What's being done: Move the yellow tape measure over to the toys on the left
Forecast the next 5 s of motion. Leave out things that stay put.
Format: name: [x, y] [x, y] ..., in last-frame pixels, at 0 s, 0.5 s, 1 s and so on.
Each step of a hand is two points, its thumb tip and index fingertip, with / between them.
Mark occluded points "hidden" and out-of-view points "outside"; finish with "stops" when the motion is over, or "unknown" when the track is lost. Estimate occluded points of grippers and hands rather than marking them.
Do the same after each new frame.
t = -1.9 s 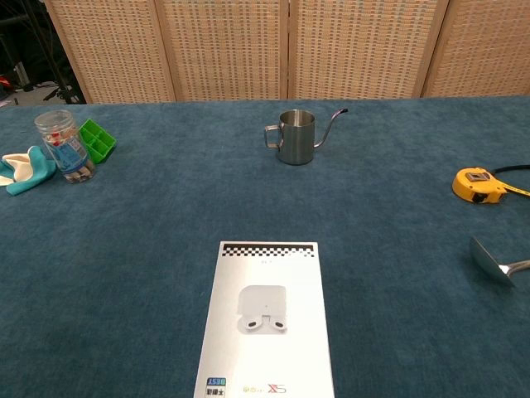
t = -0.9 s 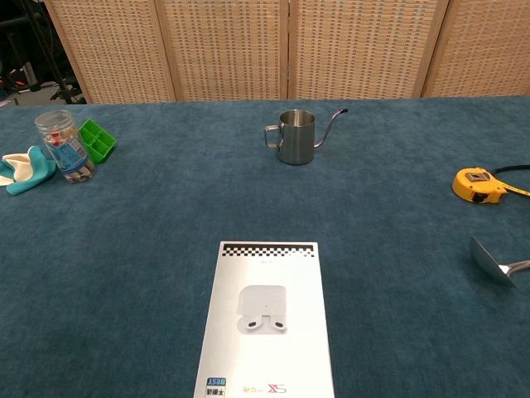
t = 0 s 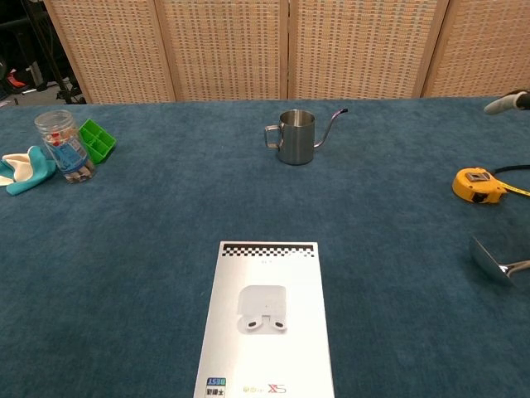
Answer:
yellow tape measure: [479, 186] [479, 186] [479, 186] [479, 186] [479, 189] [479, 189] [469, 181] [444, 161] [366, 137] [277, 153] [242, 160]
right robot hand: [528, 176]/[486, 110] [489, 189]/[450, 127] [499, 204]/[466, 148] [493, 208]/[468, 160] [490, 208]/[475, 171] [488, 207]/[480, 172] [477, 198]/[469, 162] [451, 178]/[442, 141] [374, 154]/[364, 114] [287, 172]/[277, 129] [249, 178]/[244, 136]

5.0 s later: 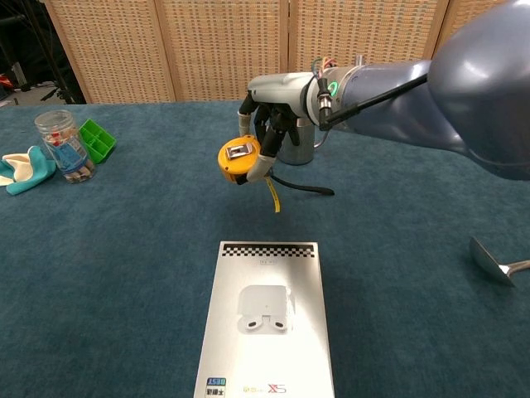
yellow tape measure: [242, 160] [221, 181] [244, 203] [258, 216] stops
left robot hand: outside outside outside outside outside outside [42, 165]/[103, 81] [147, 189]/[197, 120] [209, 207]/[247, 144] [234, 219]/[267, 156] [244, 232]/[273, 173]
right robot hand: [249, 178]/[244, 136] [229, 194]/[219, 157] [270, 184]/[248, 129] [362, 170]/[330, 96] outside outside outside outside outside outside outside

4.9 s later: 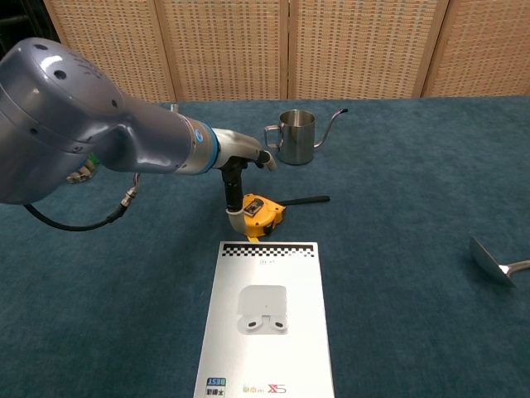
yellow tape measure: [258, 216] [258, 216] [255, 210] [249, 201] [211, 182] [170, 163] [143, 150] [133, 158] [129, 165] [132, 168] [132, 168]
left robot hand: [243, 231]/[273, 168] [250, 236]/[274, 192] [248, 230]/[267, 193] [241, 220]/[260, 184] [203, 201]/[221, 165] [163, 180]/[178, 146] [136, 166]/[148, 135] [125, 174]/[140, 141] [115, 174]/[135, 134] [128, 155]/[148, 104] [135, 120]/[153, 48]

